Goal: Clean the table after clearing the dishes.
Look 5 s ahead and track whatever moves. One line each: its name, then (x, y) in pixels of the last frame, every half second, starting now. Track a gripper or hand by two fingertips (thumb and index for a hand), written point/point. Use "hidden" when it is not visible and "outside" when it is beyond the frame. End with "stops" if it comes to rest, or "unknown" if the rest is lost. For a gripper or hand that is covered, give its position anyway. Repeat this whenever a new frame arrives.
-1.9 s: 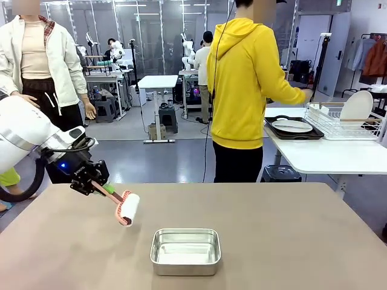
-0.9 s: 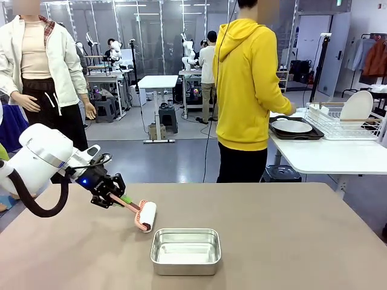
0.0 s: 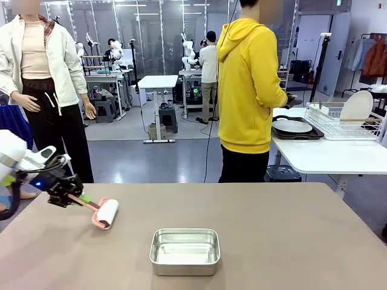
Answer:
pink lint roller: (99, 211) (63, 214) (34, 216) (25, 213) (13, 204) (13, 204) (13, 204) (19, 197) (76, 150) (168, 174) (173, 214)
white plate: (292, 126) (292, 126) (292, 126) (292, 126) (292, 126) (292, 126) (292, 126) (291, 126) (290, 121) (291, 111) (298, 113)
metal utensil: (289, 98) (294, 91) (290, 91) hidden hidden (326, 94) (321, 104) (320, 108) stops
dark dish cloth: (291, 101) (295, 93) (290, 95) (283, 95) (278, 98) (276, 97) (276, 99) hidden hidden (287, 106) (299, 103)
hand on the right: (286, 95)/(288, 98) (292, 89)/(295, 92) (288, 89)/(291, 91) (298, 84)/(301, 87) (304, 86)/(307, 88) (329, 89)/(333, 86) (327, 95)/(330, 97) (298, 127)/(302, 132) (294, 121)/(298, 124) (294, 107)/(296, 112) (295, 109)/(297, 114)
hand on the left: outside outside outside outside (276, 97)/(278, 100) (274, 95)/(277, 98) (273, 97)/(276, 100) outside outside outside (287, 98)/(294, 101)
robot's left gripper: (89, 202)/(85, 205) (52, 205)/(48, 208) (21, 206)/(16, 209) (17, 204)/(11, 206) outside (2, 191)/outside (2, 190)/outside (7, 187)/(1, 188) (69, 136)/(66, 135) (164, 162)/(164, 157) (172, 199)/(173, 195)

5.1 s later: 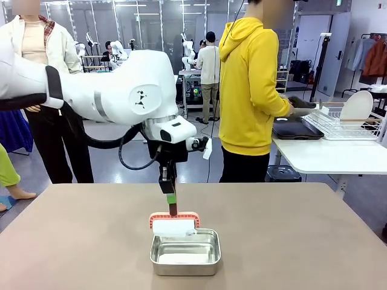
pink lint roller: (174, 216) (186, 228) (189, 233) stops
white plate: (298, 113) (308, 114) (346, 88) (347, 98) (349, 109) stops
dark dish cloth: (300, 103) (296, 112) (289, 108) (283, 106) (276, 104) (279, 106) (278, 114) stops
hand on the right: (293, 108)/(295, 114) (307, 110)/(307, 115) (349, 88)/(346, 94) (351, 94)/(350, 101) (353, 101)/(353, 109) (286, 125)/(288, 130) (247, 149)/(243, 153) (261, 142)/(257, 146) (228, 151)/(225, 156) (196, 160)/(194, 166) (153, 164)/(151, 170)
hand on the left: (288, 98)/(295, 101) outside outside outside outside (273, 101)/(278, 104) (268, 113)/(273, 114) (269, 103)/(268, 109) (254, 122)/(255, 128) (239, 141)/(242, 147) (229, 157)/(231, 163)
robot's left gripper: (173, 203)/(174, 198) (186, 215)/(187, 211) (188, 221)/(190, 214) (188, 218)/(191, 204) (184, 212)/(187, 197) (184, 213)/(187, 198) (183, 212)/(186, 197) (146, 168)/(147, 166) (52, 160)/(60, 174) (16, 172)/(22, 192) (18, 173)/(23, 193)

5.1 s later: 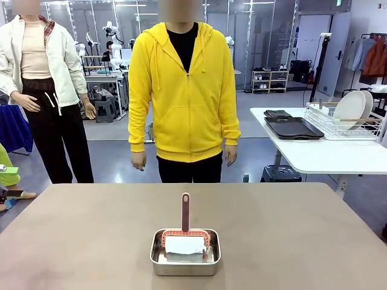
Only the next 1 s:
hand on the right: (144, 164)/(142, 171) (157, 168)/(155, 175) (167, 179)/(164, 182)
hand on the left: (227, 159)/(229, 166) (215, 177)/(218, 182) (244, 181)/(247, 185)

